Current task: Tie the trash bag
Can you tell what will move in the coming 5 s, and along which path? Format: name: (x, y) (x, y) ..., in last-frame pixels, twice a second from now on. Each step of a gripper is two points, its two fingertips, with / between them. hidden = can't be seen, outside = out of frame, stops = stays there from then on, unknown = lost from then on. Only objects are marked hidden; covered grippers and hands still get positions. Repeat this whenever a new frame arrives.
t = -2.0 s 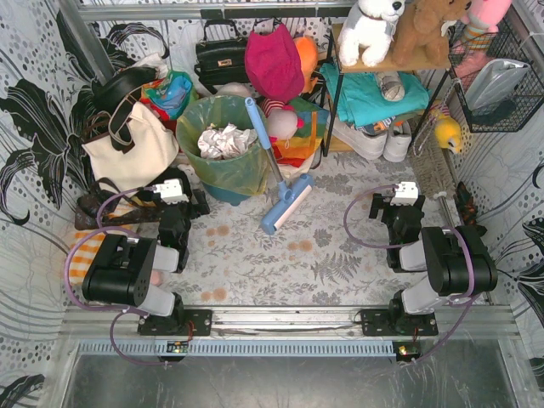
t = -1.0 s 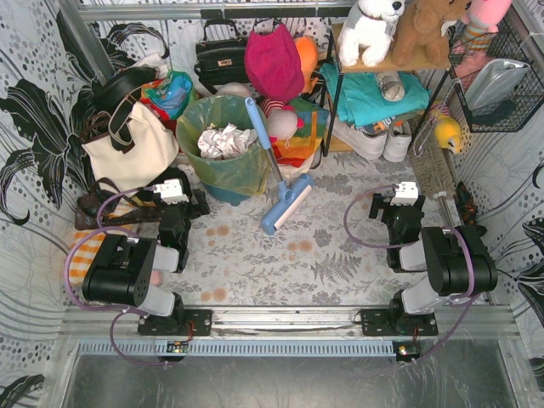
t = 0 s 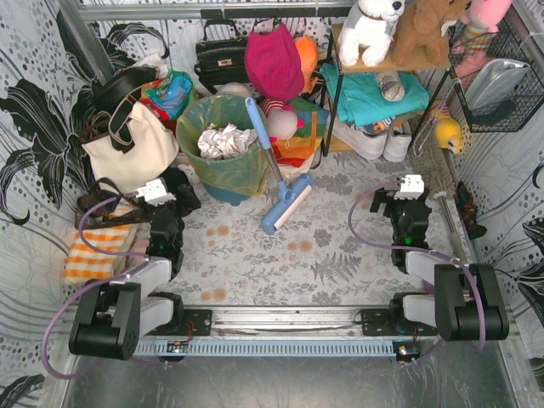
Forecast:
blue lint roller mop: (278, 178) (278, 178) (278, 178) (278, 178) (278, 178) (280, 178) (298, 172) (338, 158) (372, 147) (388, 142) (388, 140)
robot's left gripper: (162, 191)/(189, 183) (152, 182)/(180, 170) (150, 172)/(181, 162) (154, 175)/(185, 168) (152, 175)/(184, 168) stops
robot's right gripper: (376, 190)/(406, 190) (345, 185)/(368, 173) (306, 159)/(323, 134) (268, 147)/(281, 124) (253, 135)/(264, 116) (251, 130)/(256, 120) (274, 125)/(278, 121) (361, 102)/(367, 100) (396, 95)/(402, 94) (390, 86)/(409, 82) (400, 71)/(429, 67)

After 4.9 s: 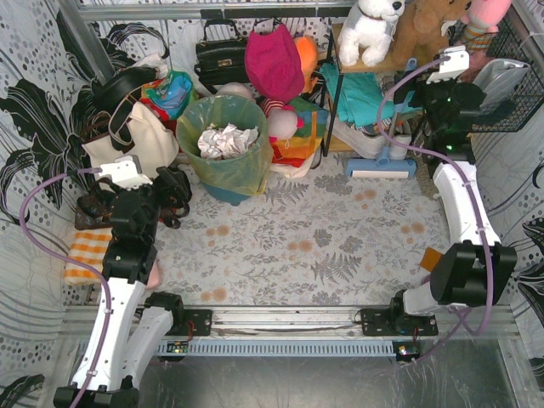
teal trash bin: (224, 150) (224, 150) (224, 150) (224, 150) (224, 150) (223, 150) (222, 149) (224, 148) (231, 149) (260, 157) (281, 188)
yellow translucent trash bag with crumpled paper: (224, 145) (224, 145) (224, 145) (224, 145) (224, 145) (223, 144) (223, 143) (225, 142) (231, 143) (261, 155) (283, 187)
robot's left gripper: (149, 178)/(181, 170) (150, 174)/(181, 164) (158, 145)/(189, 135) (169, 124)/(201, 118) (169, 117)/(192, 114) (168, 114)/(185, 112) (172, 118)/(183, 117) (176, 121)/(179, 121) (183, 127)/(186, 127) (208, 148)/(211, 148) (235, 190)/(238, 190)
robot's right gripper: (398, 72)/(428, 67) (351, 90)/(373, 88) (303, 124)/(315, 130) (270, 134)/(281, 143) (260, 143)/(269, 149) (255, 141)/(262, 146) (252, 135)/(259, 140) (255, 138)/(257, 139) (262, 138)/(265, 140) (291, 153)/(294, 153) (323, 188)/(325, 188)

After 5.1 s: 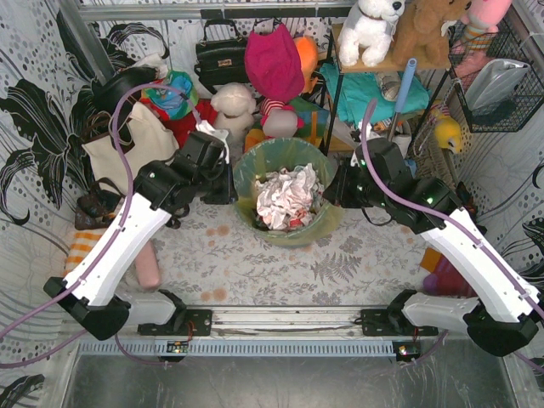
teal trash bin: (284, 192) (284, 214) (287, 223) stops
yellow translucent trash bag with crumpled paper: (286, 191) (285, 214) (286, 219) (285, 217) (284, 217) (282, 216) (279, 215) (282, 214) stops
robot's left gripper: (235, 198)/(238, 198) (235, 228)/(239, 229) (234, 222)/(246, 224) (224, 205)/(244, 207) (235, 194)/(246, 196) (234, 197)/(236, 198) (231, 195)/(236, 196) (233, 193)/(238, 194) (235, 189)/(240, 190) stops
robot's right gripper: (324, 194)/(326, 194) (326, 217)/(328, 217) (319, 203)/(333, 203) (324, 186)/(343, 186) (329, 202)/(342, 203) (326, 200)/(327, 200) (321, 178)/(342, 179) (357, 193)/(373, 199) (333, 234)/(344, 240) (325, 238)/(331, 242) (322, 243)/(325, 246)

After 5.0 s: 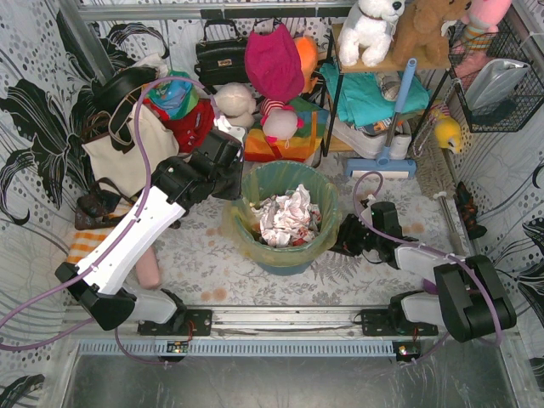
robot's left gripper: (236, 189)/(241, 190) (236, 190)/(241, 190) (211, 183)/(221, 183) (203, 228)/(213, 226) (222, 255)/(231, 250) (235, 256)/(243, 251) (240, 251)/(247, 247) (247, 249)/(252, 246) (250, 250)/(252, 249) (247, 240)/(247, 240) (229, 244)/(229, 244)
robot's right gripper: (322, 243)/(326, 246) (320, 243)/(322, 245) (321, 243)/(321, 243) (322, 241)/(322, 241) (324, 239)/(324, 239) (328, 240)/(328, 240) (329, 240)/(329, 240) (330, 239)/(330, 239) (331, 237)/(331, 237) (337, 234)/(337, 234) (345, 227)/(345, 227)

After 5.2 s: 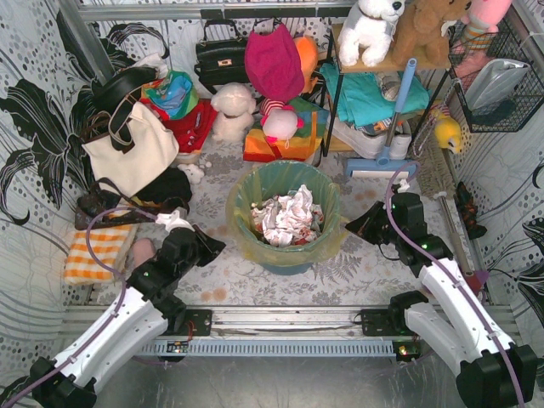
yellow translucent trash bag with crumpled paper: (286, 213) (286, 213) (286, 213) (286, 213) (288, 213) (289, 213) (291, 213) (291, 211) (289, 209) (288, 206) (290, 203)
robot's left gripper: (224, 245)/(224, 245) (232, 256)/(241, 250) (243, 252)/(251, 247) (246, 254)/(254, 249) (251, 251)/(254, 249) (248, 243)/(248, 243) (242, 239)/(242, 239) (237, 225)/(237, 225) (231, 216)/(231, 216) (237, 211)/(237, 211) (249, 199)/(249, 199)
robot's right gripper: (346, 226)/(346, 226) (346, 229)/(346, 229) (345, 229)/(345, 229) (344, 228)/(344, 228) (344, 231)/(344, 231) (346, 233)/(346, 233) (351, 224)/(351, 224) (355, 215)/(355, 215) (352, 209)/(352, 209) (345, 202)/(345, 202) (333, 189)/(333, 189)

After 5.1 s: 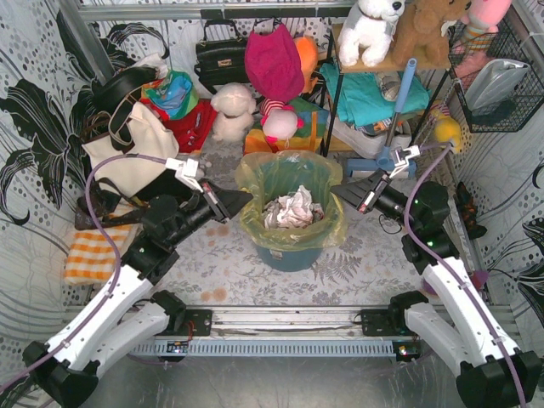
teal trash bin: (290, 214) (283, 214) (279, 222) (279, 216) (280, 207) (279, 203) (277, 211) (281, 213) (283, 214) (284, 205) (284, 198)
yellow translucent trash bag with crumpled paper: (291, 202) (284, 201) (284, 207) (285, 202) (286, 195) (286, 192) (286, 196) (289, 199) (286, 203) (284, 189) (283, 179)
robot's left gripper: (254, 196)/(254, 196) (266, 189)/(266, 189) (273, 177)/(273, 177) (272, 169)/(272, 169) (269, 158)/(269, 158) (266, 158)/(266, 158) (275, 172)/(275, 172) (273, 190)/(273, 190) (270, 168)/(270, 168) (271, 164)/(271, 164) (255, 150)/(255, 150)
robot's right gripper: (330, 187)/(330, 187) (311, 188)/(311, 188) (302, 176)/(302, 176) (310, 159)/(310, 159) (327, 153)/(327, 153) (324, 166)/(324, 166) (318, 185)/(318, 185) (330, 197)/(330, 197) (322, 167)/(322, 167) (328, 163)/(328, 163) (320, 163)/(320, 163)

